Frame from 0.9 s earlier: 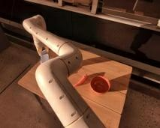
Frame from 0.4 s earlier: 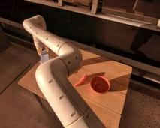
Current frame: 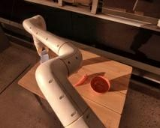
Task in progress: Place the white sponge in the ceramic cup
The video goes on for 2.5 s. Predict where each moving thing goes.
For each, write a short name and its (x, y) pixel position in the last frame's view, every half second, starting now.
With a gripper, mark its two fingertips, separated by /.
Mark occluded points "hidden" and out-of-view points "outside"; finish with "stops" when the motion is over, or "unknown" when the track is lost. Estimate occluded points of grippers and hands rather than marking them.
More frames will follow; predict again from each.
robot's right gripper: (46, 54)/(46, 53) (45, 54)/(47, 53) (41, 56)/(51, 52) stops

